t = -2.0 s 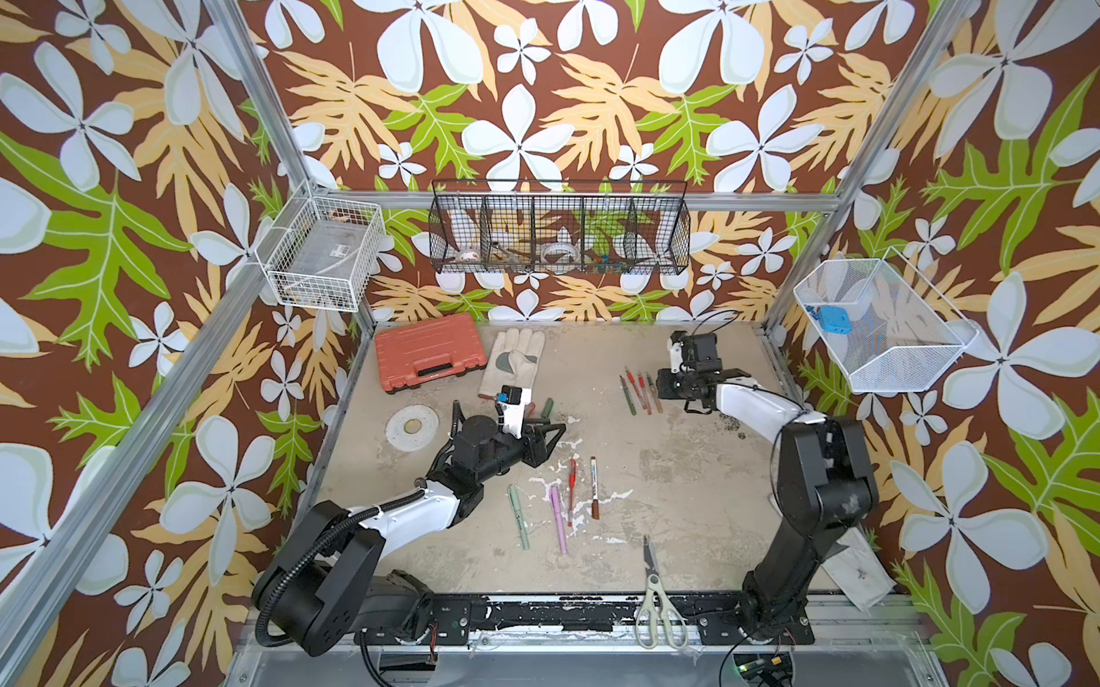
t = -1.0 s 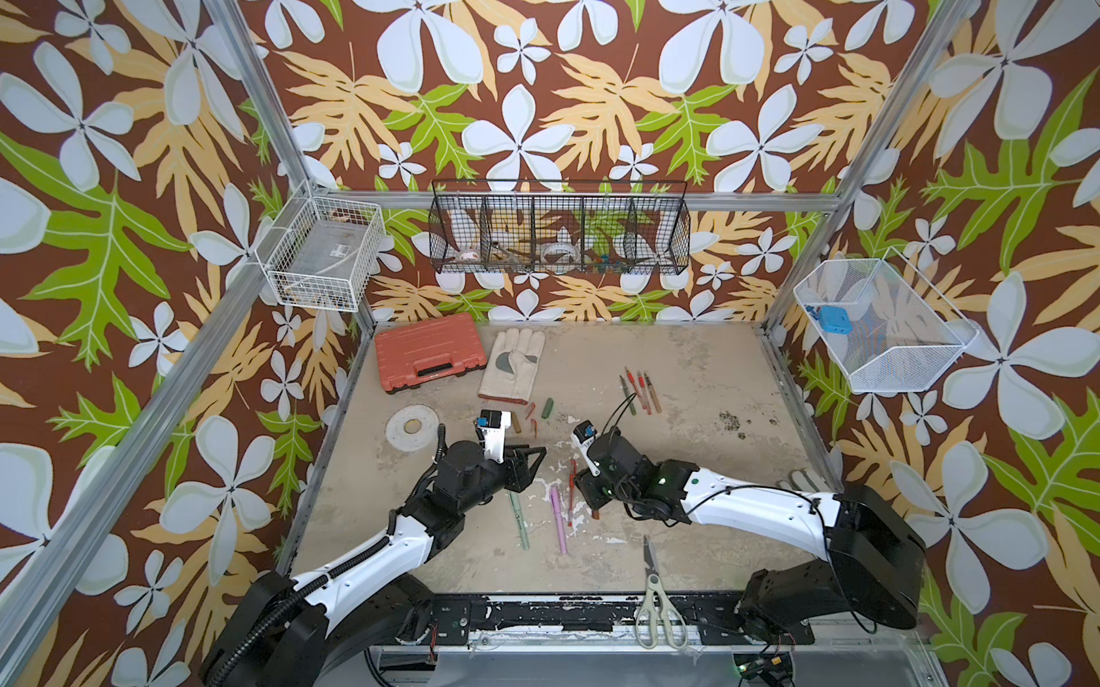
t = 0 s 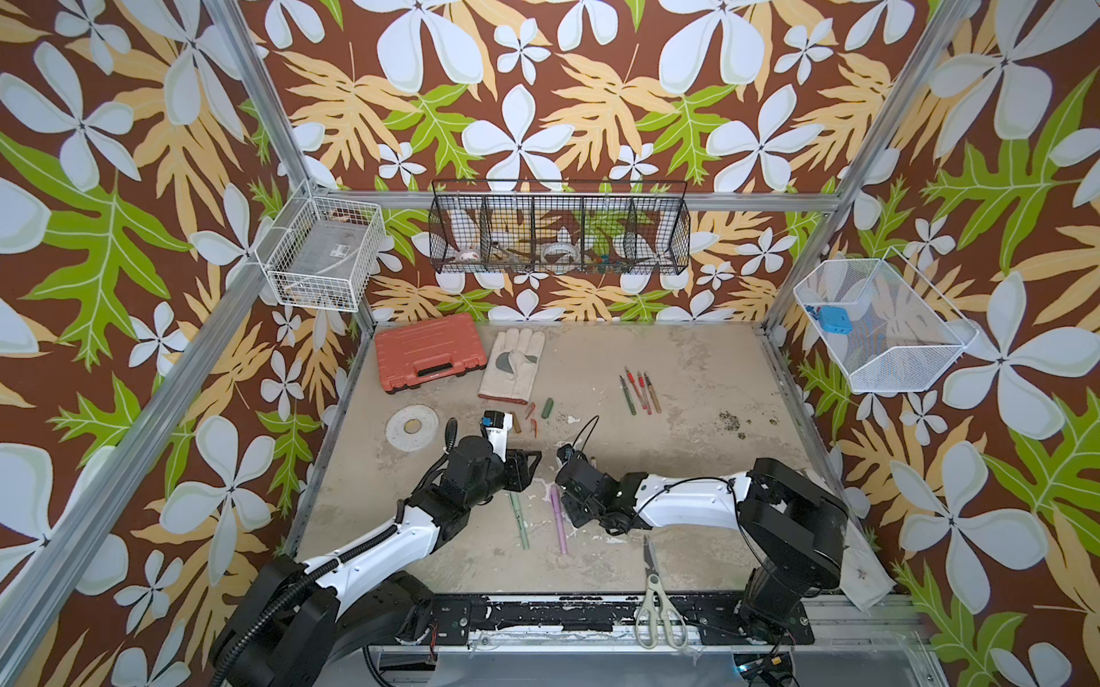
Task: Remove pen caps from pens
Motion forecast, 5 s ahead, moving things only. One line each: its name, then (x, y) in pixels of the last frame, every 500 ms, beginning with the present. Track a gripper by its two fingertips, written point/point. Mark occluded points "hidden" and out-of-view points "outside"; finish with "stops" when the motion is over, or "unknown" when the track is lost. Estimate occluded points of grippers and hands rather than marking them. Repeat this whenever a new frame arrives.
red pen: hidden hidden hidden (579, 442) (579, 424) (574, 432) (568, 437) (564, 445) (563, 453) stops
robot's left gripper: (524, 453)/(541, 455) (524, 451)/(541, 453) (520, 448)/(537, 450) (524, 420)/(546, 420) (548, 408)/(563, 409) (549, 403)/(562, 405) (555, 404)/(560, 405) (556, 403)/(558, 403) (564, 410)/(566, 411) (565, 415)/(566, 417) (560, 415)/(569, 420)
robot's right gripper: (570, 499)/(580, 493) (573, 497)/(577, 494) (568, 480)/(571, 478) (586, 434)/(589, 433) (580, 426)/(582, 425) (572, 436)/(574, 435) (567, 439)/(569, 437) (563, 446)/(576, 432) (561, 450)/(570, 437) (552, 457)/(554, 453) (552, 454)/(552, 453)

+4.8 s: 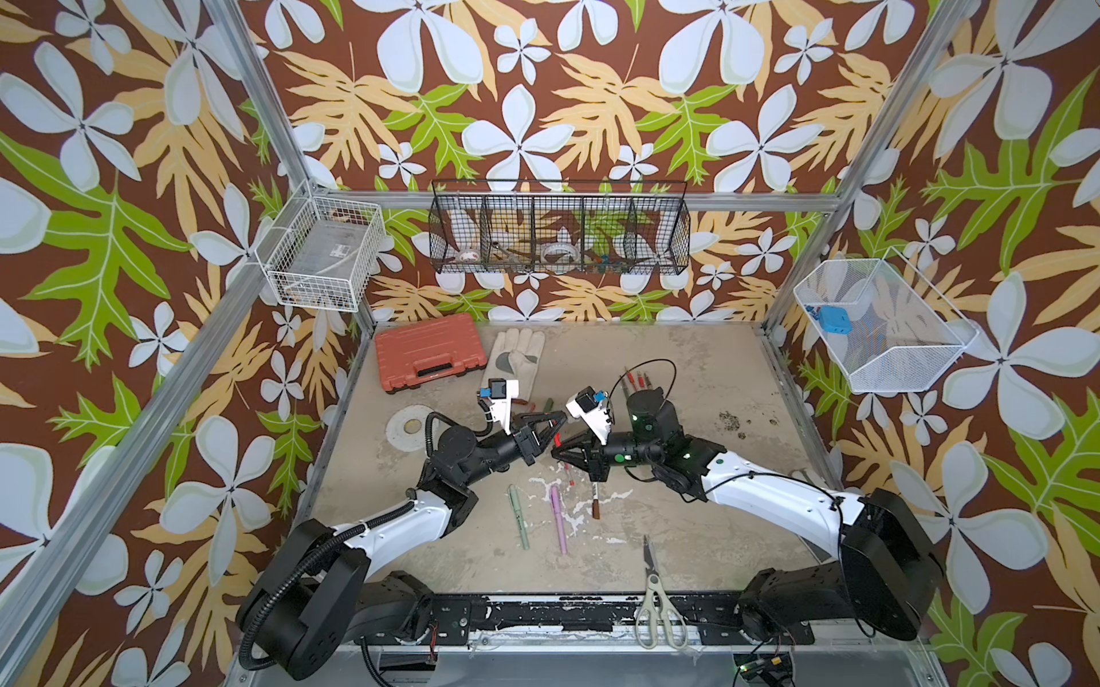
red pen: (562, 460) (562, 462) (562, 460) (568, 457) (574, 453) (580, 451) (586, 450) (599, 439) (609, 432) stops
translucent red pen cap: (559, 428) (557, 429) (553, 424) (544, 420) (535, 416) (528, 412) (532, 414) (540, 416) hidden hidden hidden
robot's left gripper: (564, 415)/(566, 416) (559, 414)/(568, 421) (556, 414)/(562, 418) (561, 418)/(563, 420) (559, 419)/(562, 421) (530, 411)/(533, 411) (532, 406)/(535, 406) (542, 415)/(546, 415) (537, 423)/(541, 423) stops
robot's right gripper: (552, 454)/(552, 453) (552, 457)/(552, 456) (554, 456)/(554, 455) (554, 457)/(555, 456) (554, 457)/(554, 456) (577, 451)/(577, 450) (582, 450)/(583, 449) (599, 435)/(600, 434) (605, 431)/(606, 431) stops

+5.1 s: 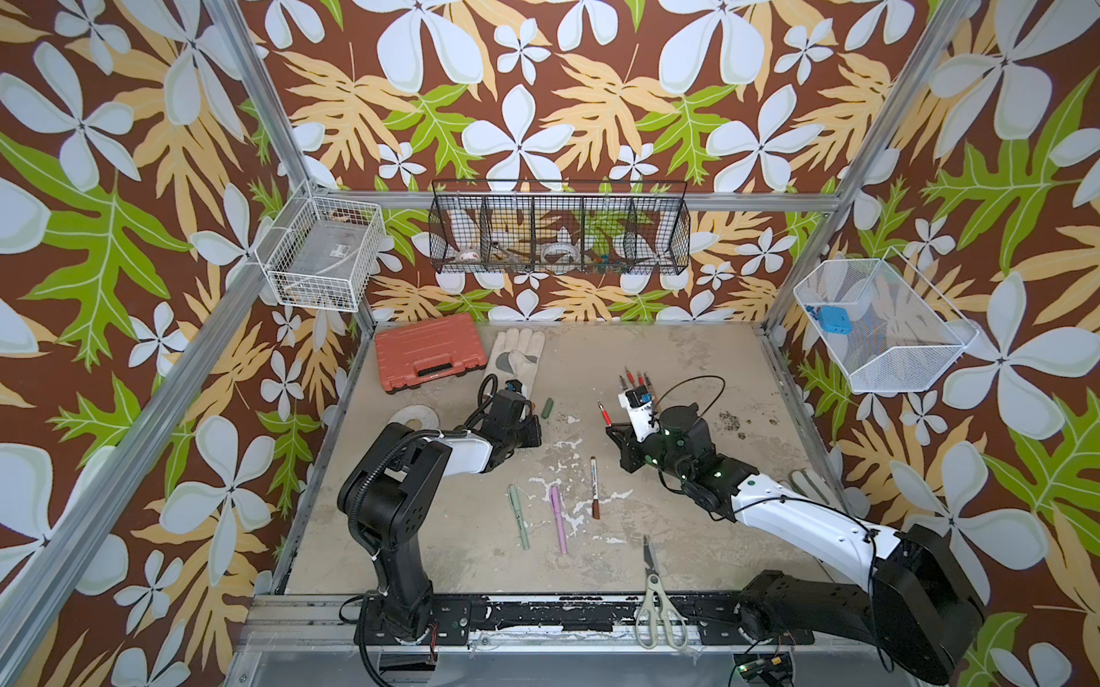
red pen: (612, 429) (618, 425) (639, 401) (661, 381) (665, 389) (667, 392) (667, 392) hidden (667, 392) stops
robot's left gripper: (534, 426)/(537, 426) (523, 425)/(537, 424) (550, 429)/(565, 433) (570, 431)/(582, 440) (580, 437)/(591, 447) (580, 436)/(591, 447) (579, 432)/(590, 444) (553, 420)/(568, 427) (501, 454)/(520, 453) (507, 479)/(524, 479) (508, 481)/(525, 480)
robot's right gripper: (607, 429)/(608, 429) (611, 427)/(612, 426) (631, 403)/(632, 403) (660, 382)/(661, 382) (665, 385)/(666, 385) (661, 388)/(667, 388) (665, 377)/(680, 376) (638, 385)/(662, 381) (570, 483)/(591, 469) (554, 519)/(571, 507) (557, 530)/(568, 522)

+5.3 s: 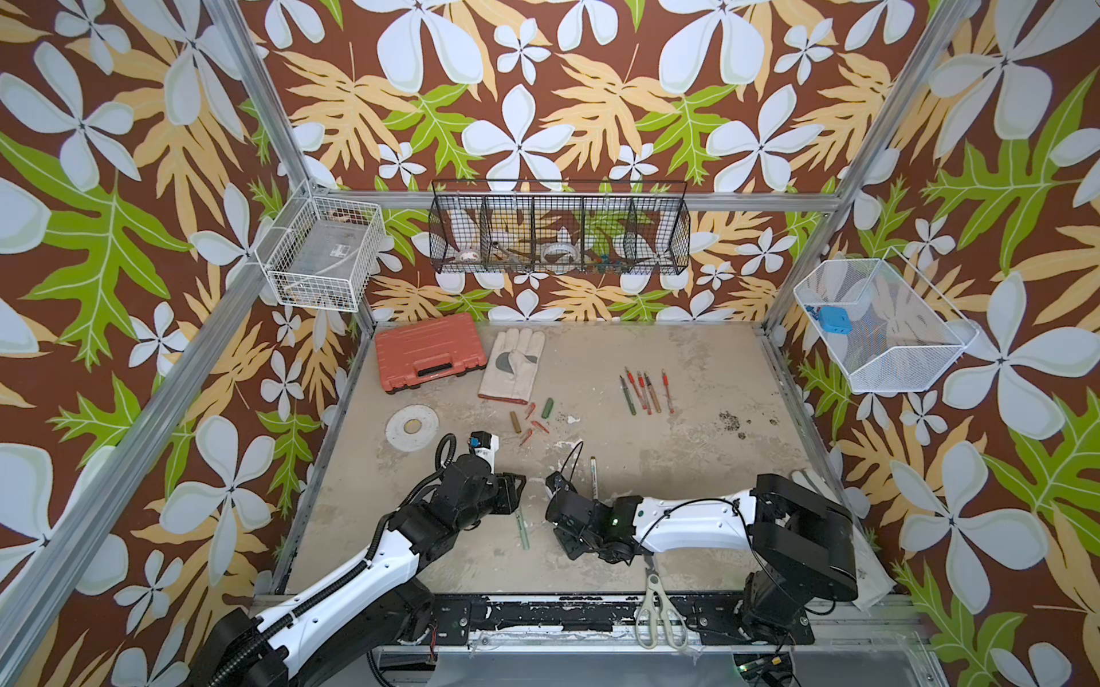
pink pen: hidden (564, 522) (571, 510) (585, 474) (583, 445) (576, 446) (568, 454) (560, 462) stops
pink pen cap: hidden (552, 502) (560, 491) (574, 456) (570, 427) (562, 427) (553, 434) (545, 442) stops
robot's left gripper: (508, 481)/(526, 480) (508, 480)/(526, 480) (505, 479)/(523, 478) (524, 450)/(544, 447) (540, 421)/(558, 420) (551, 427)/(564, 429) (545, 423)/(554, 423) (555, 426)/(557, 426) (562, 433)/(565, 434) stops
robot's right gripper: (563, 529)/(572, 522) (568, 527)/(575, 523) (576, 519)/(577, 518) (598, 454)/(599, 453) (584, 443)/(585, 442) (575, 453)/(576, 452) (565, 462)/(565, 461) (562, 465)/(562, 464) (558, 470)/(567, 456) (557, 473)/(562, 464) (557, 471)/(558, 470)

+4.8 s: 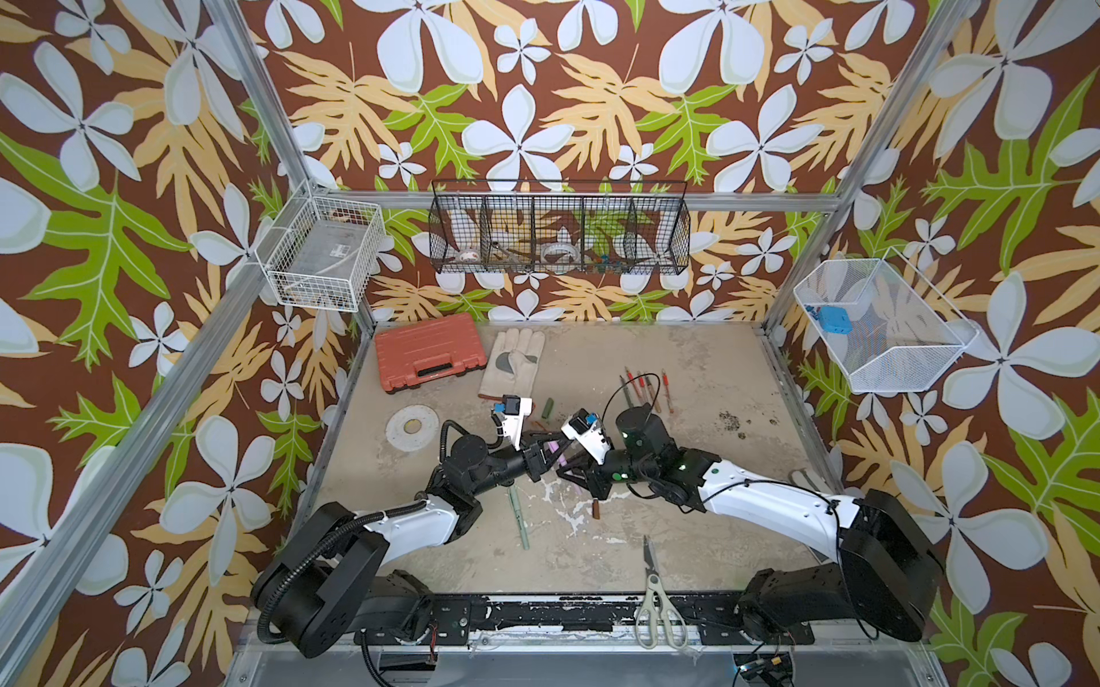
pink pen: (566, 465) (566, 465) (566, 465) (560, 465) (561, 475) (568, 471) (587, 456) (610, 440) stops
pink pen cap: (552, 447) (552, 447) (552, 447) (543, 447) (530, 438) (525, 432) hidden hidden hidden hidden hidden
robot's left gripper: (570, 436)/(572, 437) (569, 435)/(573, 438) (570, 436)/(572, 437) (561, 434)/(563, 435) (542, 422)/(545, 423) (536, 418)/(540, 419) (530, 420)/(534, 420) (529, 422)/(533, 422) (520, 430)/(525, 430) (518, 432)/(522, 431) (512, 430)/(516, 430)
robot's right gripper: (558, 473)/(560, 469) (558, 472)/(559, 471) (558, 472)/(559, 470) (554, 469)/(556, 468) (554, 476)/(555, 475) (560, 468)/(562, 467) (580, 452)/(582, 451) (602, 440)/(603, 439) stops

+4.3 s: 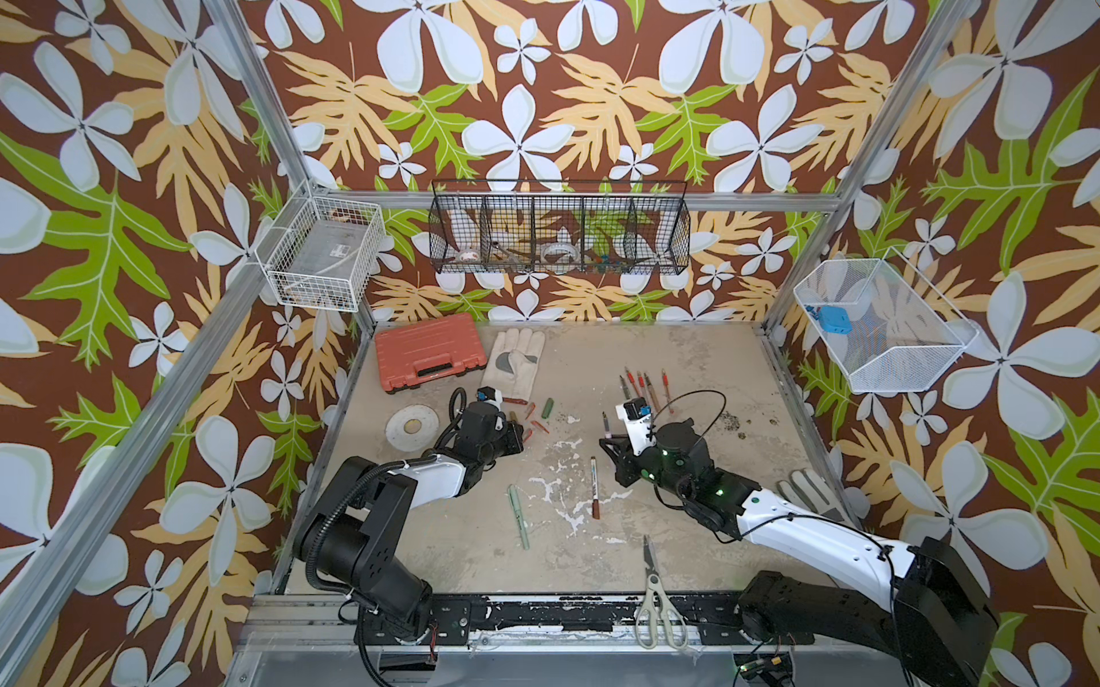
pink pen: (610, 441) (610, 441) (610, 441) (610, 441) (613, 439) (620, 423) (612, 398) (608, 407) stops
robot's left gripper: (518, 430)/(522, 429) (515, 431)/(519, 430) (509, 430)/(515, 429) (507, 428)/(514, 426) (500, 424)/(509, 422) (543, 431)/(553, 435) (562, 437)/(573, 445) (561, 436)/(574, 444) (559, 434)/(574, 443) (553, 430)/(578, 446) (532, 441)/(559, 443)
robot's right gripper: (602, 441)/(603, 440) (603, 442)/(604, 441) (602, 442)/(603, 442) (602, 442)/(603, 441) (605, 440)/(606, 439) (617, 420)/(619, 420) (615, 392)/(617, 391) (615, 402)/(617, 401) (610, 399)/(622, 395) (612, 424)/(633, 417) (590, 485)/(608, 473)

